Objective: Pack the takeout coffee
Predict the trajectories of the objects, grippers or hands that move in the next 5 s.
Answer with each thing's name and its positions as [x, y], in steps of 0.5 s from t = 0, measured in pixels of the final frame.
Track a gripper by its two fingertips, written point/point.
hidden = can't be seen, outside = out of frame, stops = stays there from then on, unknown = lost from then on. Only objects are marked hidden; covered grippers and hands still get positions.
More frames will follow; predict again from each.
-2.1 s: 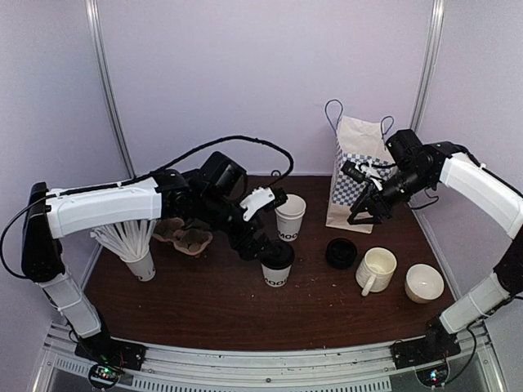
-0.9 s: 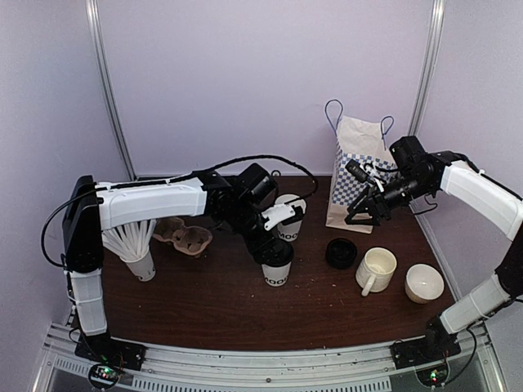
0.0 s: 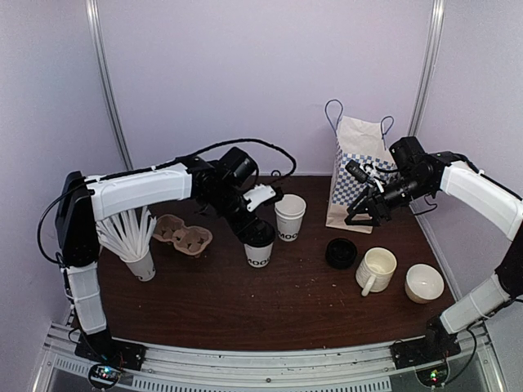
paper cup with black lid: [258, 244] [240, 203] [238, 206] [236, 210] stops
blue checkered paper bag: [360, 174] [360, 174] [360, 174] [360, 174] [360, 174] [360, 174] [360, 174] [362, 175] [375, 162] [380, 154] [374, 151]
robot's left gripper: [252, 222]/[264, 240] [230, 185]/[246, 197] [226, 191]/[245, 205] [222, 176]/[242, 191] [214, 169]/[235, 181] [217, 171]/[237, 183] [218, 172]/[238, 184] [212, 178]/[231, 187] [192, 201]/[211, 213] [199, 206]/[216, 218] [207, 205]/[224, 216]
robot's right gripper: [346, 221]/[349, 212] [346, 221]/[349, 212] [346, 222]/[349, 212] [358, 168]/[362, 158] [377, 143]/[395, 139] [375, 142]/[390, 142] [384, 145]/[387, 145] [387, 145]/[387, 145] [391, 131]/[391, 131] [398, 110]/[398, 110] [398, 108]/[398, 108]

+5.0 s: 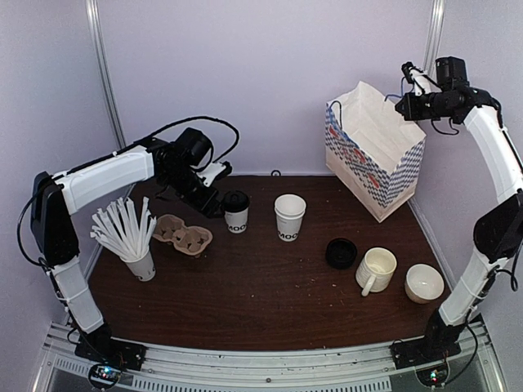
blue checkered paper bag: [374, 151] [384, 173] [392, 180] stops
white paper cup: [289, 215] [289, 215] [289, 215] [289, 215] [289, 215] [286, 215] [282, 208] [277, 180] [282, 184] [280, 184] [274, 183]
white paper cup: [289, 220] [289, 220] [289, 220] [289, 220] [289, 221] [287, 221] [283, 214] [282, 186] [288, 190] [286, 191] [281, 190]
robot's left gripper: [207, 205]/[224, 216] [242, 189]/[257, 199] [289, 202]/[298, 210] [293, 208]/[299, 215] [293, 213]/[297, 217] [295, 214]/[295, 214] [290, 205]/[291, 206] [283, 168]/[283, 168] [288, 171]/[288, 171] [287, 172]/[287, 172] [278, 167]/[279, 167]
robot's right gripper: [398, 108]/[398, 108] [398, 139]/[402, 140] [411, 121]/[427, 123] [414, 121]/[431, 123] [412, 124]/[428, 126] [402, 131]/[418, 132] [342, 171]/[357, 163] [308, 214]/[318, 194] [292, 205]/[301, 183] [290, 206]/[295, 191] [287, 206]/[290, 190]

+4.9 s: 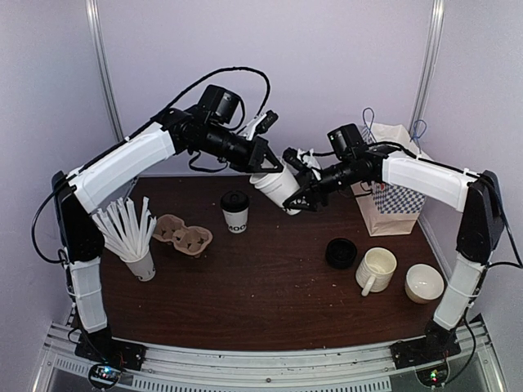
white paper cup: [275, 184] [272, 182] [268, 172] [257, 147] [261, 185] [265, 202] [269, 211] [274, 216] stops
white paper cup: [280, 190] [282, 189] [282, 204] [271, 264] [258, 292] [254, 301] [254, 301] [254, 301] [254, 301] [254, 298] [252, 291]
robot's left gripper: [279, 168]/[280, 168] [274, 166]/[274, 166] [262, 152]/[263, 152] [247, 136]/[247, 136] [252, 184]/[252, 184] [277, 210]/[277, 210] [279, 212]/[279, 212] [275, 211]/[283, 224] [235, 160]/[254, 182] [182, 155]/[208, 172] [173, 159]/[201, 174]
robot's right gripper: [287, 206]/[290, 190] [290, 206]/[290, 190] [299, 217]/[299, 201] [303, 223]/[303, 209] [306, 224]/[307, 210] [326, 222]/[329, 210] [326, 223]/[330, 210] [325, 225]/[328, 213] [306, 266]/[298, 239] [261, 300]/[252, 271] [258, 301]/[253, 282]

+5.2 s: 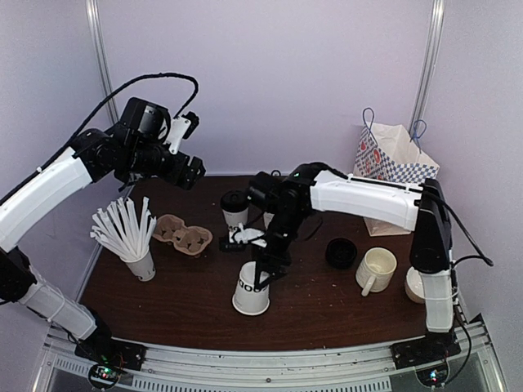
white paper cup: [252, 289] [270, 152] [273, 131] [271, 138] [251, 161] [248, 243] [255, 261] [258, 269] stops
robot's left gripper: [176, 158]/[203, 172] [209, 157]/[227, 160] [251, 142]/[257, 143] [263, 142]/[263, 142] [244, 169]/[244, 170] [246, 248]/[246, 249] [255, 268]/[255, 268] [258, 273]/[258, 274] [259, 273]/[260, 284] [259, 263]/[260, 279] [254, 250]/[256, 268]
robot's right gripper: [258, 285]/[256, 268] [291, 144]/[290, 148] [295, 122]/[289, 131] [297, 131]/[290, 140] [329, 196]/[337, 184] [345, 225]/[352, 210] [351, 237]/[356, 225] [349, 241]/[354, 232] [346, 242]/[350, 235] stops

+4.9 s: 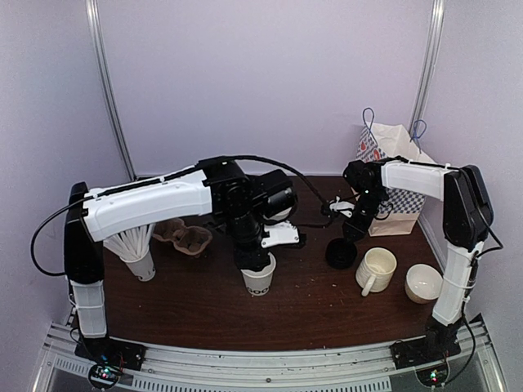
black plastic lid: [341, 252] [341, 252] [340, 254] [340, 255] [340, 255] [340, 256] [340, 255] [335, 240] [317, 191] [307, 179] [297, 167]
robot's left gripper: [256, 253]/[258, 270] [250, 246]/[252, 265] [248, 245]/[250, 264] [243, 246]/[245, 265] [229, 229]/[234, 250] [229, 230]/[234, 251] [228, 233]/[233, 254] [226, 226]/[232, 247] [240, 197]/[253, 230] [263, 162]/[284, 201] [271, 145]/[294, 180]
robot's right gripper: [347, 243]/[349, 239] [347, 244]/[349, 240] [344, 246]/[347, 241] [344, 243]/[348, 237] [343, 271]/[345, 259] [341, 271]/[342, 260] [340, 268]/[340, 262] [338, 254]/[338, 252] [312, 188]/[312, 187] [302, 162]/[300, 162] [299, 165]/[298, 166]

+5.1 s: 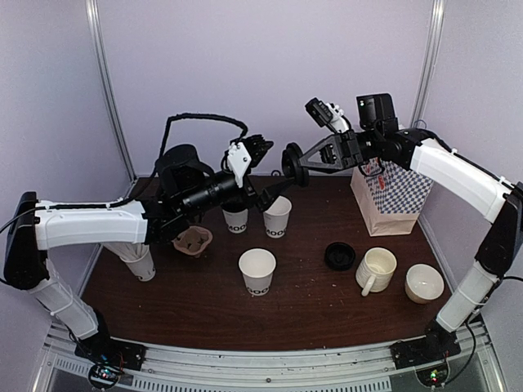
black plastic lid: [295, 165] [295, 168] [294, 167] [290, 164] [287, 164] [287, 165] [279, 168] [264, 221] [257, 250] [257, 254] [257, 259]
robot's left gripper: [272, 145]/[295, 180] [280, 148]/[296, 183] [279, 154]/[294, 193] [276, 154]/[293, 192] [276, 150]/[294, 187] [278, 151]/[292, 181] [269, 158]/[280, 187] [255, 215]/[259, 244] [251, 238]/[252, 265] [253, 244]/[254, 269] [250, 245]/[252, 269]
robot's right gripper: [300, 164]/[298, 165] [301, 164]/[299, 165] [299, 164]/[298, 165] [297, 162]/[295, 163] [292, 159]/[290, 160] [293, 157]/[290, 159] [330, 133]/[324, 141] [320, 173]/[331, 169] [329, 187]/[342, 180] [328, 189]/[340, 183] [328, 193]/[339, 187]

